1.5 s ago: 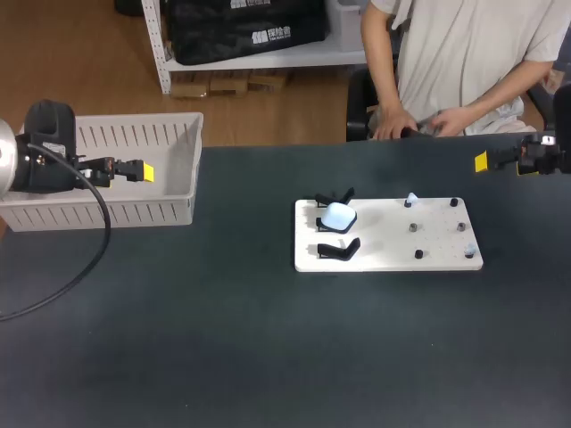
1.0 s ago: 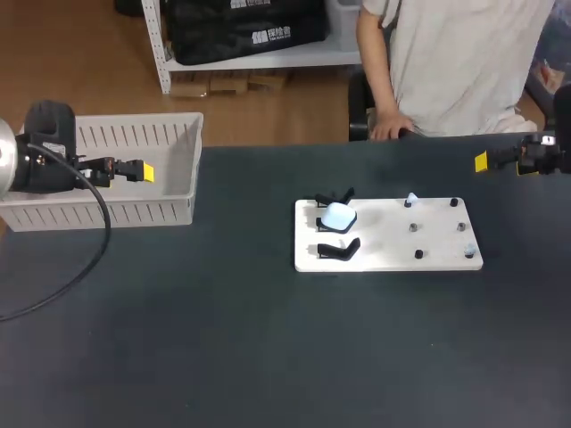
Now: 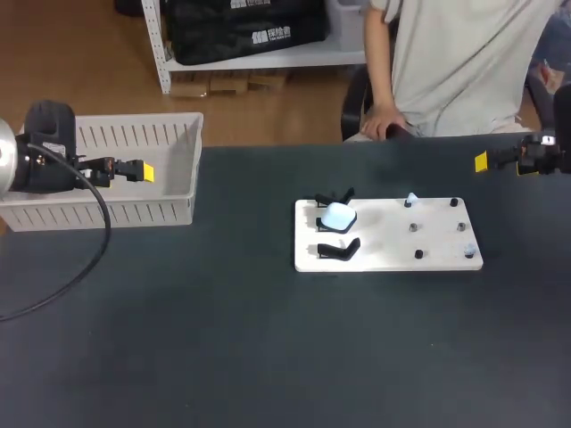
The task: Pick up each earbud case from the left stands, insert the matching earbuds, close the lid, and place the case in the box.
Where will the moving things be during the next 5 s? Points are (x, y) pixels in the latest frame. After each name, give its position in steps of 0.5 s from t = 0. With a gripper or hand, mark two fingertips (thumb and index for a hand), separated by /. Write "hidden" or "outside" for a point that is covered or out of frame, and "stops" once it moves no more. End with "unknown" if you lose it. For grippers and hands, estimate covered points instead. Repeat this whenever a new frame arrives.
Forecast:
hand on the left: (406, 126)/(383, 140) (423, 124)/(401, 139) (440, 123)/(419, 137) (449, 122)/(426, 136) (446, 123)/(417, 134) (451, 131)/(425, 138) (449, 130)/(423, 138) (440, 126)/(411, 136) (421, 135)/(393, 141) (449, 112)/(429, 136) (455, 139)/(433, 146)
robot's left gripper: (110, 182)/(150, 176) (110, 182)/(150, 176) (127, 176)/(165, 179) (170, 164)/(196, 188) (221, 168)/(225, 208) (270, 177)/(268, 218) (293, 197)/(292, 231) (307, 205)/(306, 231) (316, 209)/(315, 229) (325, 208)/(323, 228) (331, 210)/(330, 225)

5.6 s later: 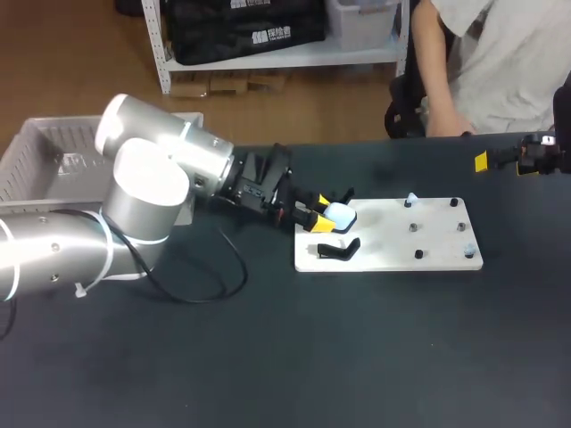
light blue earbud case: (338, 217) (339, 217) (335, 200) (323, 190) (312, 180) (315, 182) (325, 193) (332, 194) (334, 196) stops
hand on the left: (473, 134)/(451, 144) (475, 136)/(452, 146) (460, 136)/(435, 144) (458, 117)/(431, 125) (455, 98)/(426, 107) (449, 78)/(421, 89) (444, 108)/(428, 118) (453, 121)/(441, 135) (442, 131)/(430, 140) outside outside
robot's left gripper: (334, 213)/(333, 225) (336, 215)/(335, 224) (332, 201)/(331, 210) (321, 179)/(321, 188) (311, 179)/(311, 189) (313, 181)/(313, 191) (324, 191)/(323, 202) (332, 192)/(331, 203) (334, 195)/(333, 206) stops
robot's right gripper: (480, 167)/(519, 170) (480, 167)/(519, 170) (480, 167)/(519, 170) (480, 167)/(519, 170) (480, 167)/(519, 170) (475, 161)/(514, 161) (438, 177)/(475, 171) (397, 196)/(435, 188) (368, 202)/(410, 193) (353, 211)/(396, 202) (345, 212)/(387, 203)

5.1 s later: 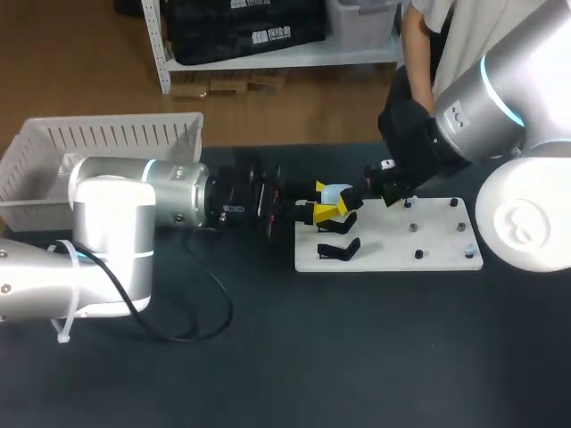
hand on the left: outside outside outside outside (462, 130)/(448, 138) (457, 128)/(440, 137) (450, 125)/(431, 136) (443, 122)/(421, 135) (440, 119)/(415, 132) (443, 123)/(422, 135) (444, 125)/(427, 137)
robot's right gripper: (345, 212)/(387, 203) (344, 209)/(386, 201) (345, 205)/(387, 199) (351, 186)/(392, 179) (413, 181)/(459, 176) (458, 215)/(508, 206) (460, 240)/(514, 229) (466, 251)/(500, 243) (465, 251)/(492, 244) (462, 254)/(487, 247) (464, 255)/(485, 249)

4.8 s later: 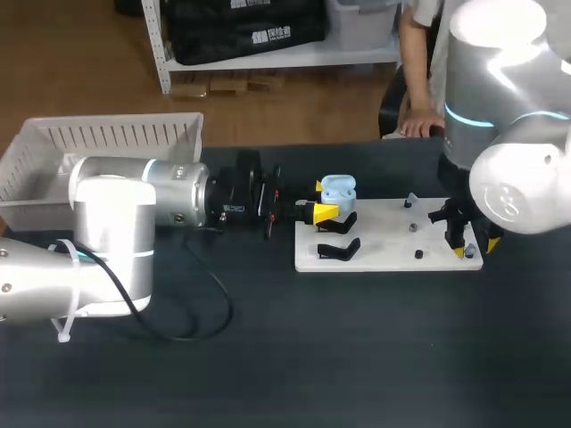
light blue earbud: (470, 250) (470, 250) (473, 250) (472, 242) (446, 205) (410, 191) (379, 180) (368, 177) (356, 175) (349, 177) (346, 180)
hand on the left: (444, 126)/(426, 137) (444, 125)/(428, 137) (443, 124)/(427, 137) (413, 67)/(389, 68) (412, 16)/(397, 21) (421, 72)/(409, 83) (429, 115)/(419, 132) (431, 113)/(416, 130) (433, 110)/(414, 127) (430, 106)/(406, 122) (414, 98)/(389, 112)
robot's right gripper: (464, 255)/(486, 249) (466, 255)/(484, 250) (470, 255)/(479, 253) (468, 247)/(478, 245) (442, 210)/(453, 207) (383, 188)/(394, 185) (379, 181)/(390, 179) (352, 183)/(363, 184) (353, 182)/(364, 183) (349, 183)/(359, 185) (344, 187)/(354, 190)

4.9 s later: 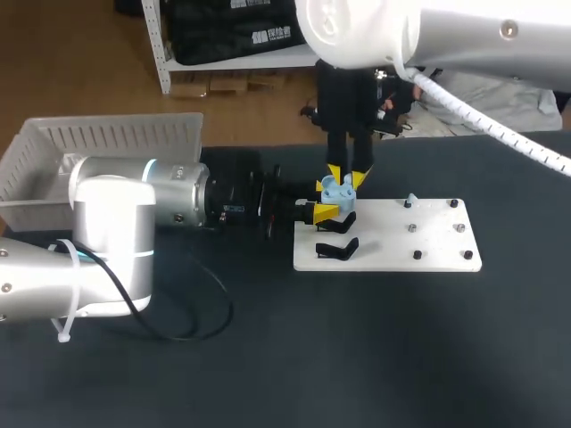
light blue earbud: (347, 180) (343, 182) (342, 183) (342, 185) (342, 187) (343, 189) stops
hand on the left: (414, 95)/(386, 109) (412, 107)/(401, 125) (408, 107)/(395, 125) (403, 107)/(388, 125) (405, 107)/(390, 124) (410, 107)/(397, 123) (416, 107)/(404, 122) outside (401, 105)/(388, 131) (406, 98)/(397, 115) (403, 92)/(395, 103)
robot's right gripper: (348, 185)/(357, 188) (343, 186)/(352, 189) (339, 190)/(348, 192) (340, 188)/(349, 191) (344, 191)/(353, 194) (343, 194)/(352, 197) (334, 176)/(358, 183) (386, 170)/(417, 173) (419, 173)/(447, 173) (414, 189)/(440, 191) (405, 197)/(430, 199)

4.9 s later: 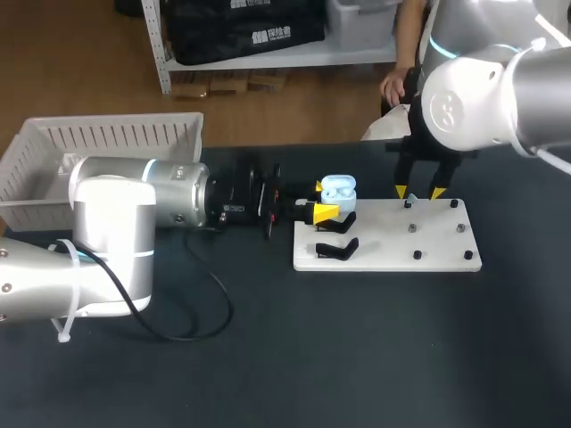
light blue earbud: (411, 198) (411, 198) (411, 198) (412, 198) (413, 187) (400, 175) (377, 166) (366, 166) (358, 170) (348, 179) (339, 183)
hand on the left: (404, 94)/(396, 105) (401, 85)/(393, 96) (400, 81)/(394, 92) (399, 83)/(394, 94) (399, 90)/(393, 102) outside outside outside (412, 117)/(400, 134) (410, 116)/(400, 134) (406, 116)/(398, 131)
robot's right gripper: (405, 197)/(433, 199) (408, 198)/(427, 200) (407, 201)/(422, 202) (410, 202)/(419, 203) (411, 194)/(419, 195) (408, 165)/(417, 166) (376, 163)/(386, 162) (370, 166)/(380, 165) (354, 174)/(363, 171) (346, 182)/(355, 179) (335, 187)/(344, 184)

